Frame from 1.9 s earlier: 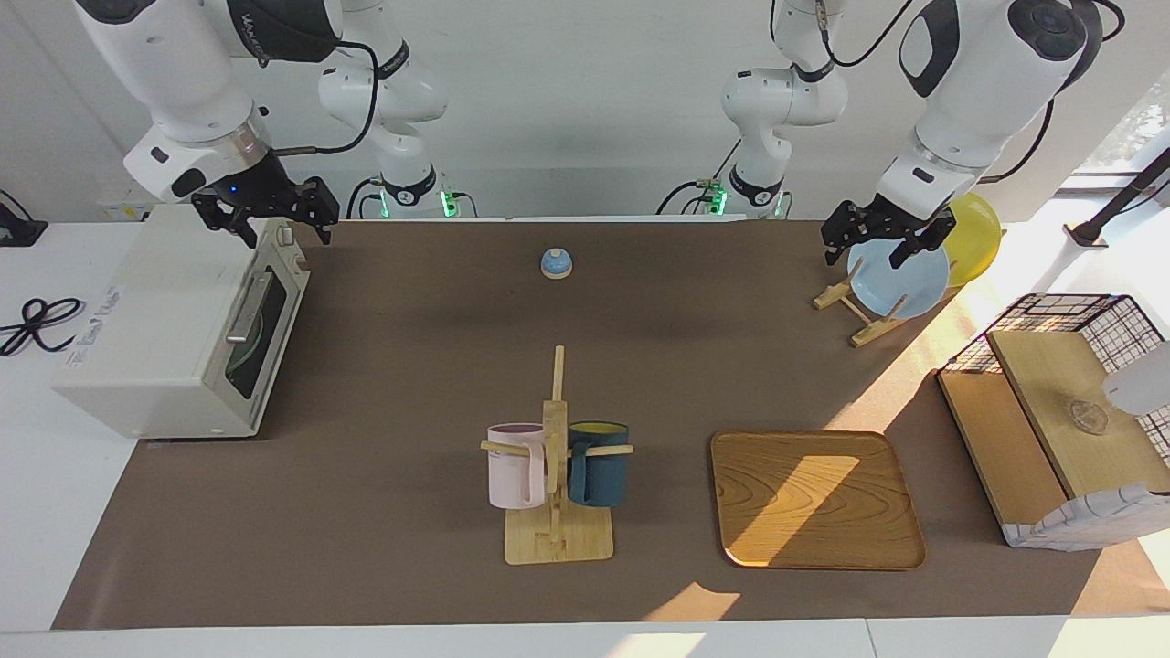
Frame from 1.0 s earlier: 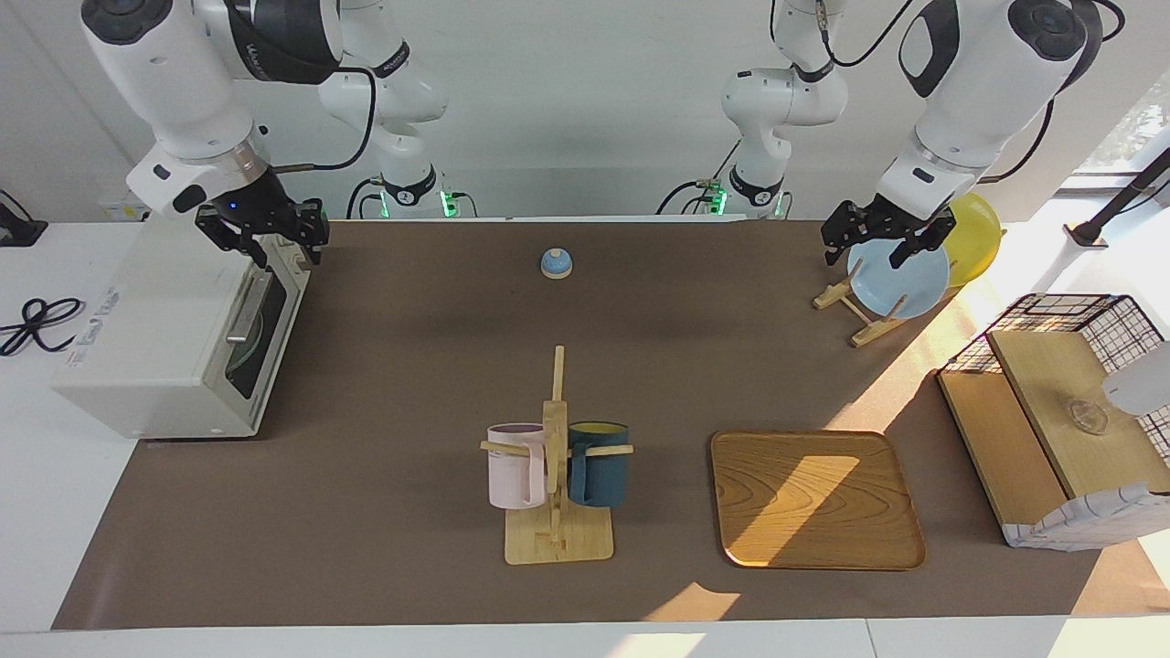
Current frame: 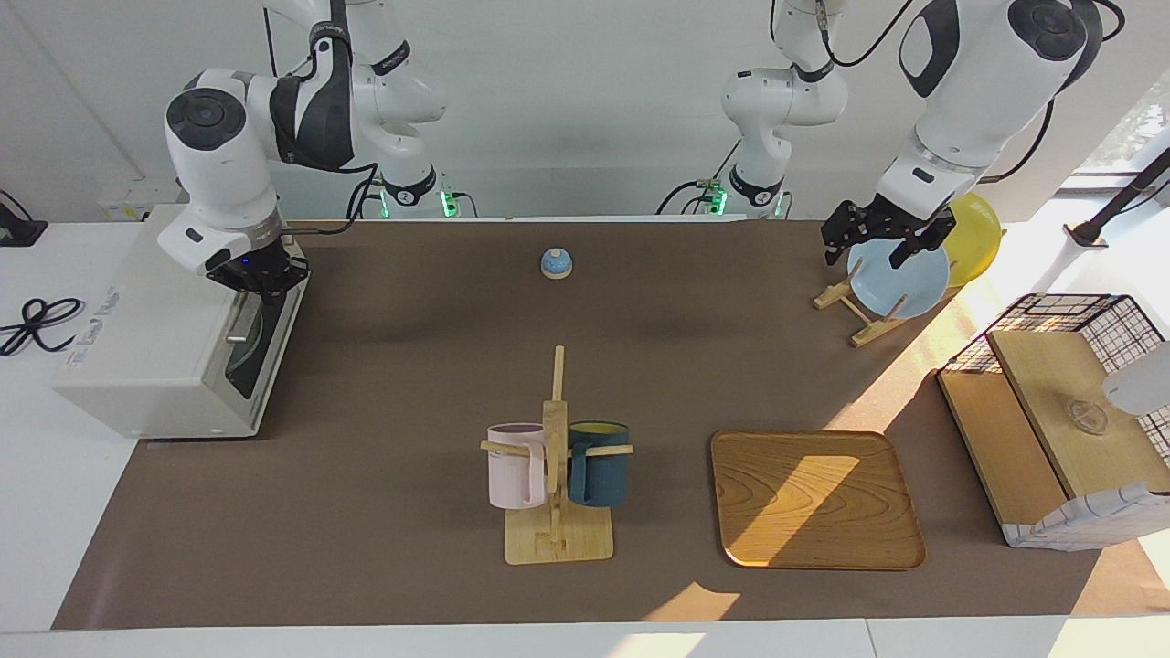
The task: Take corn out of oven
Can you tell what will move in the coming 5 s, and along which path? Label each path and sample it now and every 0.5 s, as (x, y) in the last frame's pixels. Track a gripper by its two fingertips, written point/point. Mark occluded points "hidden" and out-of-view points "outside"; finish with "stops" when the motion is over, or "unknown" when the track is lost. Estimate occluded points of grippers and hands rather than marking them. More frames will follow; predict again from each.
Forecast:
toaster oven door: (261, 338) (261, 338) (265, 340) (287, 346) (312, 359) stops
pale green plate: hidden hidden hidden (238, 339) (254, 341) (258, 342) (258, 342) (258, 342) (258, 342) (321, 345) (385, 349)
yellow corn cob: hidden hidden hidden (230, 337) (253, 338) (258, 338) (258, 338) (258, 338) (258, 338) (316, 342) (375, 345)
robot's right gripper: (262, 300)/(263, 300) (255, 298)/(256, 298) (264, 302)/(265, 302) (319, 321)/(320, 321) (371, 364)/(371, 364) (376, 369)/(376, 369) (329, 341)/(349, 342) (307, 335)/(333, 336) (304, 335)/(327, 334) (359, 335)/(361, 335) (484, 323)/(485, 323)

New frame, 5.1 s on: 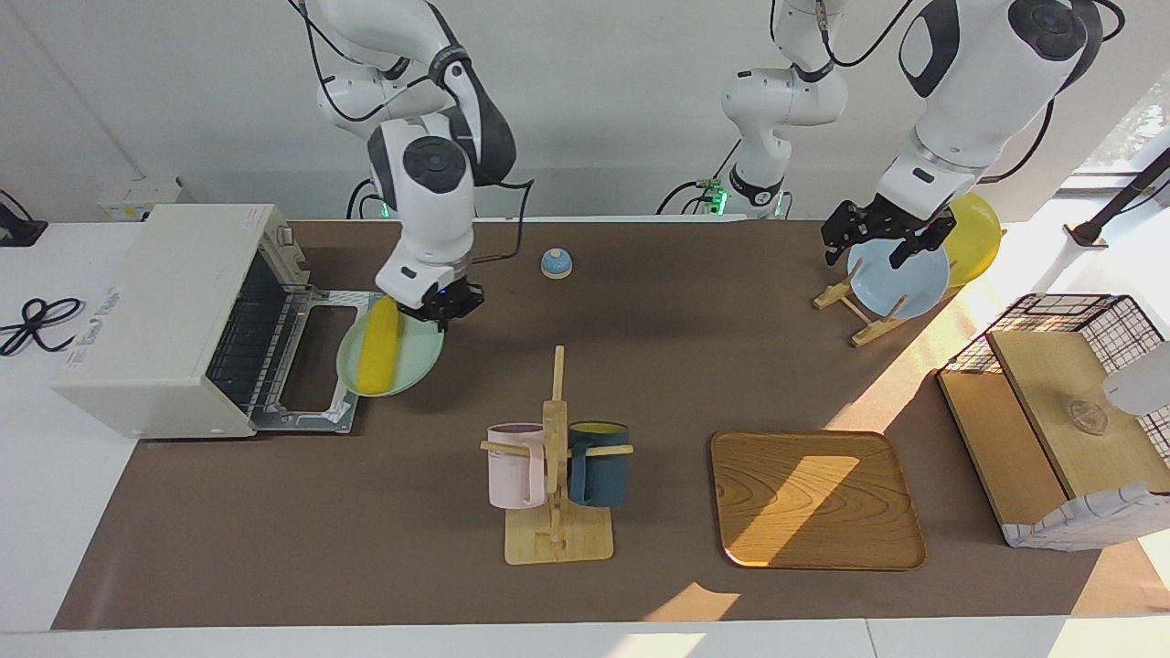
toaster oven door: (318, 362) (318, 362) (318, 362) (318, 362) (318, 362) (310, 358) (285, 347) (267, 340) stops
pale green plate: (389, 349) (538, 358) stops
yellow corn cob: (378, 345) (529, 354) (539, 362) (537, 362) (537, 362) (537, 362) (537, 362) (537, 362) (537, 362) (548, 367) (642, 382)
robot's left gripper: (834, 261)/(894, 263) (834, 261)/(894, 263) (834, 261)/(894, 263) (780, 263)/(840, 267) (644, 298)/(699, 300) (553, 327)/(604, 329) (519, 352)/(567, 353) (515, 358)/(563, 360) (512, 364)/(559, 364) (529, 381)/(557, 380) (601, 364)/(631, 361)
robot's right gripper: (521, 323)/(522, 323) (587, 356)/(589, 356) (542, 361)/(546, 361) (412, 359)/(412, 359) (370, 373)/(371, 373) (368, 372)/(369, 372) (312, 330)/(313, 330) (256, 308)/(258, 308) (244, 261)/(289, 261) (246, 260)/(312, 256) (262, 270)/(327, 265)

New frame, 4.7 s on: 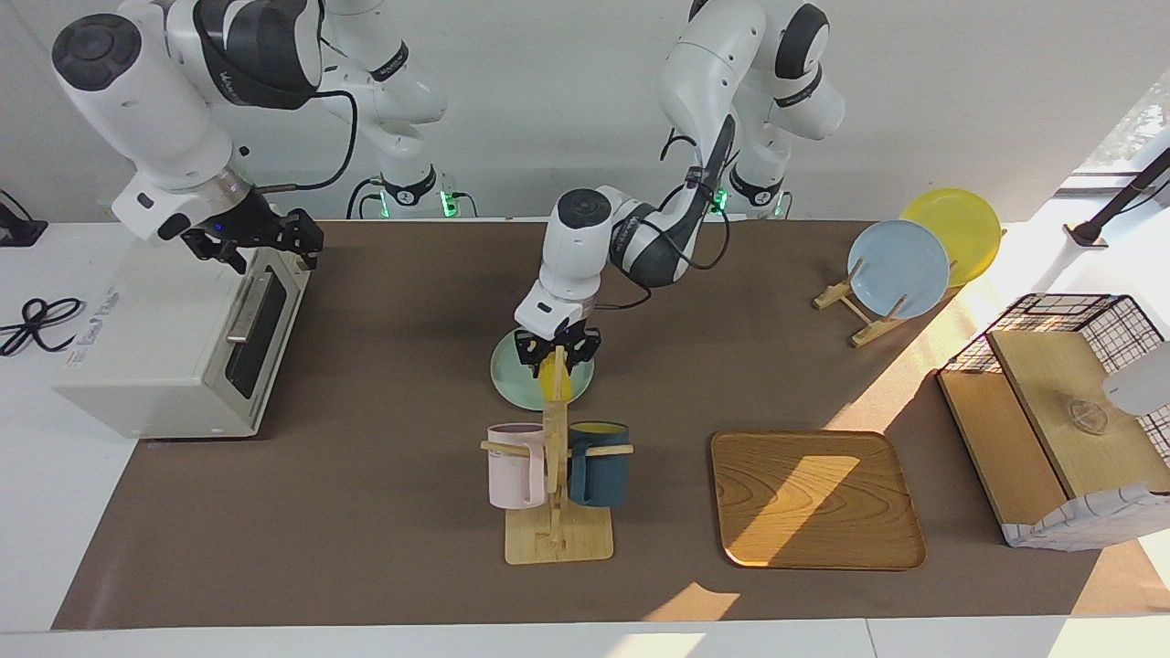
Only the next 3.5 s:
yellow corn cob: (554, 367) (723, 395) (827, 441) (829, 491) stops
robot's left gripper: (539, 377)/(568, 375) (715, 383)/(746, 380) (818, 474)/(850, 472) (818, 510)/(849, 511) (824, 489)/(880, 492) (888, 373)/(949, 372) (859, 275)/(919, 273) (829, 260)/(887, 259)
robot's right gripper: (248, 270)/(313, 265) (258, 267)/(323, 262) (270, 265)/(335, 260) stops

